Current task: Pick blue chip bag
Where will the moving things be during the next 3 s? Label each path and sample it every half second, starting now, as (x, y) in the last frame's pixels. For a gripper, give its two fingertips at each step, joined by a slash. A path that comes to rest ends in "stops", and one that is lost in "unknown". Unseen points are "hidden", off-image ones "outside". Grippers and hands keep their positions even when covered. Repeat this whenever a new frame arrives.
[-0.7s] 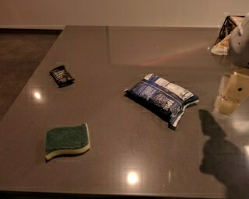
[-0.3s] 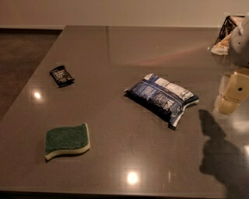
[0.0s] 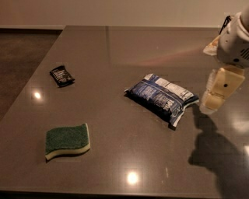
blue chip bag: (162, 98) (162, 98) (162, 98) (162, 98) (163, 97) (163, 93) (160, 88)
robot gripper: (205, 112)/(204, 51) (181, 108)/(187, 55) (166, 108)/(176, 63) (154, 110)/(168, 73) (153, 107)/(164, 82) (156, 102)/(163, 87) (156, 94)/(163, 80)

